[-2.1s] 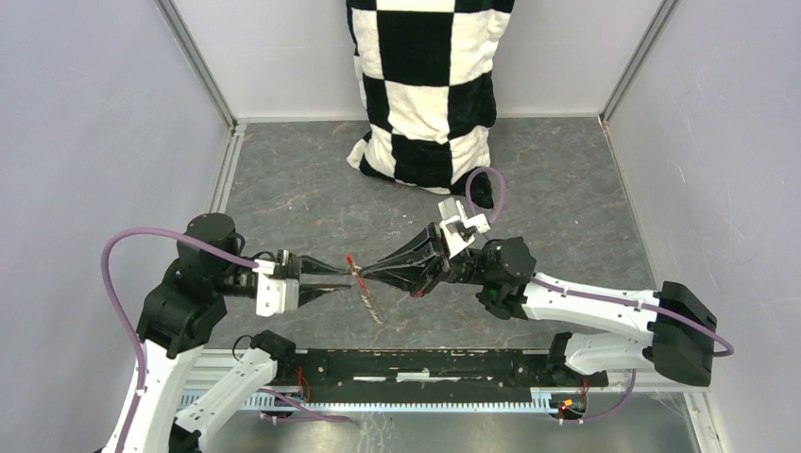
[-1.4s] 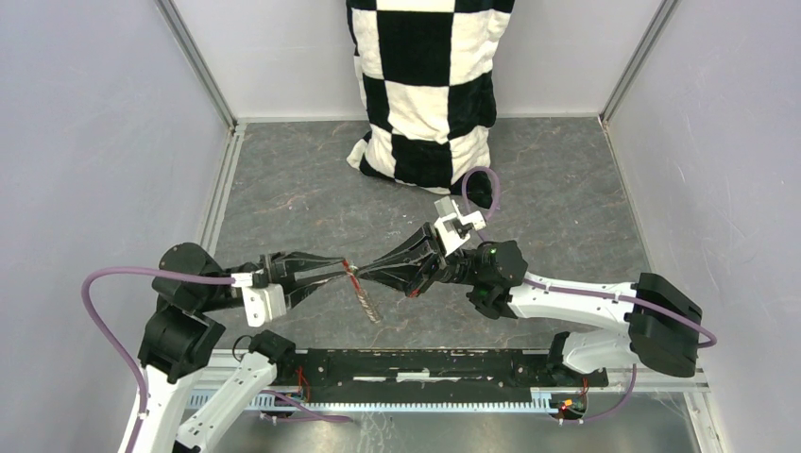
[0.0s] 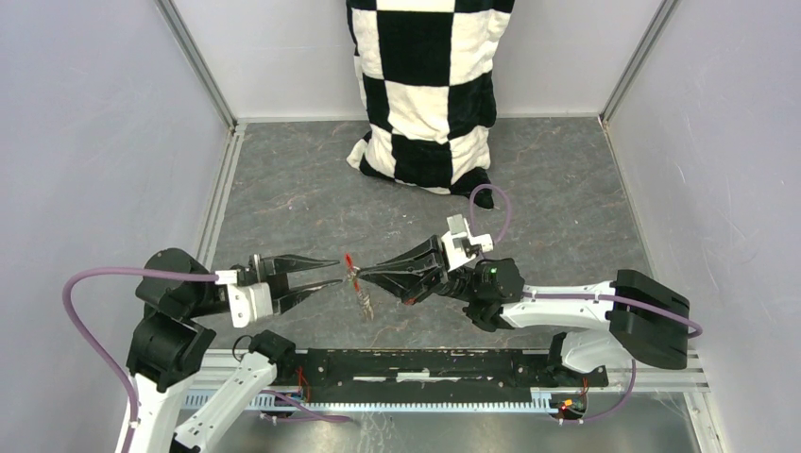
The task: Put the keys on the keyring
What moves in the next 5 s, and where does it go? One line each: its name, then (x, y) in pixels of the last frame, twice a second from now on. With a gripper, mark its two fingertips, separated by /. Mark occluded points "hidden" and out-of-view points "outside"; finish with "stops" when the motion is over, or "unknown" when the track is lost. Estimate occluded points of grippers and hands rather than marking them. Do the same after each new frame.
metal keyring holder with red handle: (358, 287) (357, 288) (358, 300) (360, 265) (363, 258) (365, 252) (367, 268) (366, 282) (358, 283) (370, 281) (380, 282)
key with green tag: (349, 280) (347, 293) (352, 301) (353, 254) hidden hidden hidden (382, 284) (373, 288) (386, 291) (405, 297)
robot's left gripper: (340, 262)/(342, 276) (353, 262)/(353, 273) (346, 248)/(350, 284) (329, 235)/(347, 277) (352, 250)/(362, 292) (363, 276)/(363, 279) (351, 279)/(351, 280) (334, 277)/(334, 278) (333, 273)/(333, 274) (331, 269)/(330, 270) (342, 239)/(340, 274)
robot's right gripper: (358, 272)/(358, 272) (357, 285)/(357, 285) (357, 282)/(357, 282) (356, 237)/(356, 237) (353, 217)/(353, 217) (360, 213)/(360, 213) (401, 247)/(415, 224) (375, 272)/(385, 225) (357, 307)/(359, 266) (353, 280)/(354, 274) (389, 283)/(391, 275)

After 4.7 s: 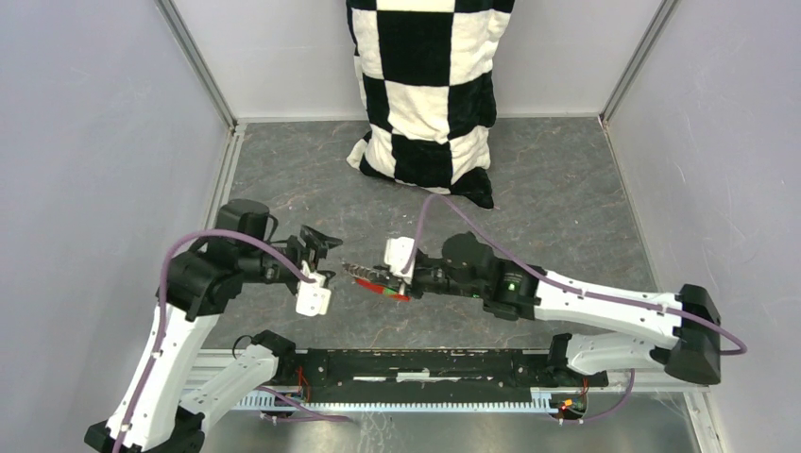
metal keyring holder with red handle: (376, 280) (385, 283) (388, 291) (386, 286) (385, 281) (384, 279) (384, 278) (383, 279) (367, 284) (360, 294) (351, 300)
key with green tag: (392, 293) (417, 301) hidden (428, 320) (428, 318) (427, 316) (428, 315) (429, 311) (404, 303) (396, 308) (376, 311)
robot's left gripper: (342, 245)/(336, 273) (348, 249)/(348, 280) (350, 264)/(350, 297) (349, 250)/(353, 277) (348, 259)/(349, 263) (347, 253)/(350, 272) (353, 256)/(354, 261) (349, 261)/(349, 261) (342, 263)/(342, 263) (344, 285)/(344, 285) (347, 284)/(347, 284)
robot's right gripper: (372, 277)/(373, 269) (393, 282)/(394, 273) (399, 291)/(399, 282) (394, 284)/(394, 275) (394, 278)/(395, 269) (394, 278)/(395, 269) (392, 278)/(393, 269) (393, 277)/(394, 268) (389, 278)/(390, 269) (379, 268)/(382, 233) (372, 276)/(372, 249)

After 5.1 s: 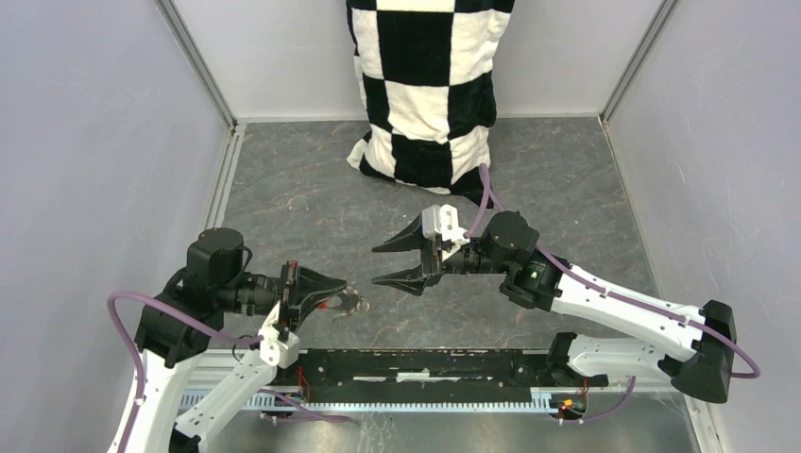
metal keyring holder with red handle: (343, 300) (346, 300) (363, 299) (359, 299) (351, 293) (364, 301) (357, 308) (355, 310) (359, 313) (357, 313) (348, 317)
key with green tag: (360, 307) (367, 307) (403, 314) (389, 320) (371, 306) (395, 309) (367, 321) (367, 316) (386, 317) (384, 316) (360, 324)
robot's left gripper: (346, 286)/(346, 286) (345, 294)/(345, 294) (351, 279)/(351, 279) (350, 277)/(350, 277) (347, 276)/(347, 276) (348, 269)/(347, 290) (350, 277)/(349, 291) (352, 277)/(351, 292) (352, 284)/(351, 294) (352, 289)/(352, 289) (350, 295)/(350, 295)
robot's right gripper: (372, 278)/(372, 251) (371, 289)/(369, 264) (361, 290)/(361, 276) (354, 282)/(354, 275) (348, 277)/(348, 277) (354, 281)/(354, 281) (366, 284)/(366, 284) (359, 287)/(359, 287) (358, 287)/(358, 287) (353, 289)/(353, 289) (368, 288)/(367, 280)

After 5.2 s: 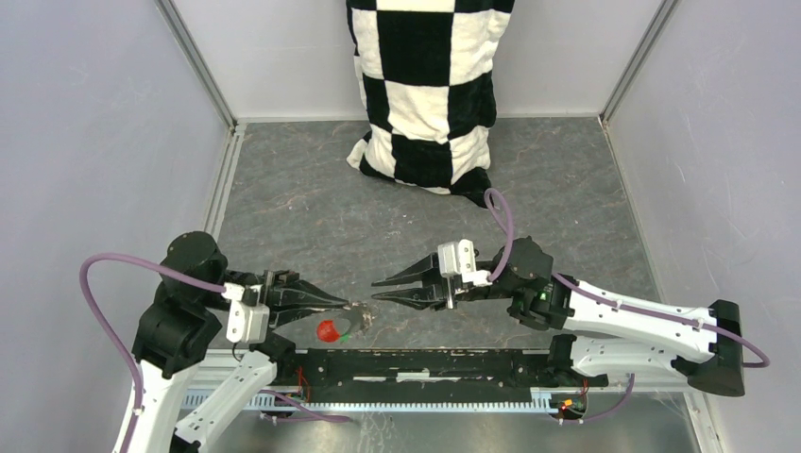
metal keyring holder with red handle: (344, 320) (357, 318) (355, 312) (358, 301) (356, 296) (367, 295) (364, 296) (363, 302) (368, 313) stops
key with green tag: (348, 334) (389, 335) (387, 347) hidden hidden (382, 304) hidden hidden (374, 319) (373, 335) (372, 324)
robot's left gripper: (348, 305)/(348, 305) (347, 307)/(347, 307) (353, 286)/(353, 286) (360, 281)/(360, 281) (359, 279)/(359, 279) (356, 274)/(355, 291) (355, 281)/(355, 285) (356, 284)/(356, 291) (350, 268)/(351, 287) (351, 272)/(351, 291) (351, 292)/(349, 304)
robot's right gripper: (372, 293)/(371, 285) (374, 293)/(373, 285) (366, 291)/(366, 264) (359, 282)/(360, 260) (360, 273)/(360, 273) (366, 265)/(366, 265) (364, 277)/(364, 277) (361, 279)/(361, 279) (363, 286)/(363, 286) stops

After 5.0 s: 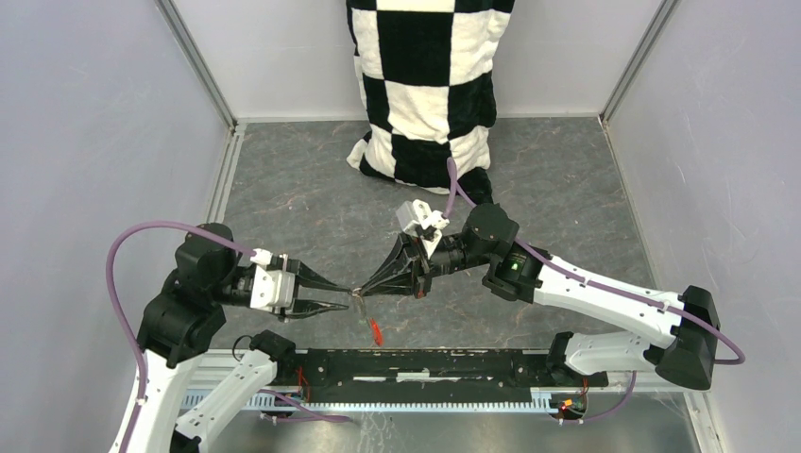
metal keyring holder with red handle: (368, 318) (363, 314) (367, 312) (361, 308) (363, 304) (369, 305) (364, 308) (361, 310) (363, 305) stops
key with green tag: (372, 323) hidden hidden (350, 345) hidden (381, 300) (374, 311) (366, 317) (362, 301) (371, 312) (374, 321)
robot's left gripper: (350, 292)/(349, 305) (351, 281)/(351, 282) (347, 249)/(354, 272) (346, 269)/(348, 300) (356, 276)/(355, 292) (356, 284)/(356, 284) (356, 284)/(356, 287) (357, 280)/(357, 284) (356, 282)/(356, 282) (357, 283)/(357, 283) (358, 277)/(358, 277)
robot's right gripper: (360, 289)/(360, 289) (358, 287)/(358, 287) (359, 284)/(359, 284) (362, 279)/(362, 279) (360, 278)/(360, 278) (358, 280)/(358, 280) (357, 280)/(357, 280) (356, 278)/(356, 278) (355, 278)/(355, 278) (377, 278)/(376, 246) (440, 266)/(461, 239)

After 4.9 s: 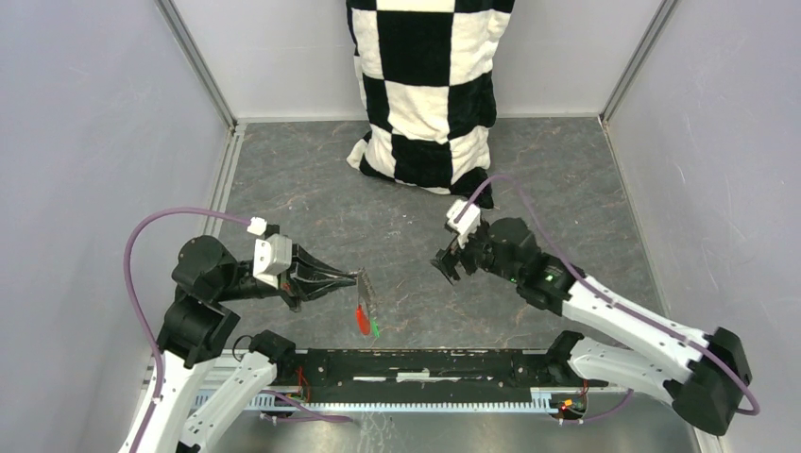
metal keyring holder with red handle: (364, 303) (365, 294) (365, 294) (365, 293) (365, 292) (364, 288) (363, 282) (364, 282) (363, 285) (363, 291) (364, 299)
key with green tag: (374, 324) (373, 300) (373, 303) (372, 303) (372, 301) (371, 299) (369, 294) (372, 300) (368, 295) (372, 307) (374, 308)
key with black tag: hidden hidden (461, 264) (461, 264) (459, 264) (454, 262) (446, 258) (416, 281) (396, 272) (373, 288) (360, 292)
robot's left gripper: (357, 277)/(357, 277) (359, 274)/(359, 274) (359, 274)/(359, 274) (359, 273)/(359, 273) (358, 270)/(358, 270) (358, 269)/(358, 269) (356, 262)/(356, 262) (357, 260)/(357, 260) (355, 267)/(355, 267) (354, 264)/(354, 264) (356, 273)/(356, 273)
robot's right gripper: (431, 260)/(452, 231) (467, 259)/(481, 237) (465, 252)/(468, 235) (465, 261)/(467, 243) (461, 258)/(462, 248) (459, 254)/(459, 254) (448, 251)/(448, 251) (423, 266)/(423, 266) (397, 263)/(397, 263) (362, 282)/(362, 282) (361, 277)/(361, 277)

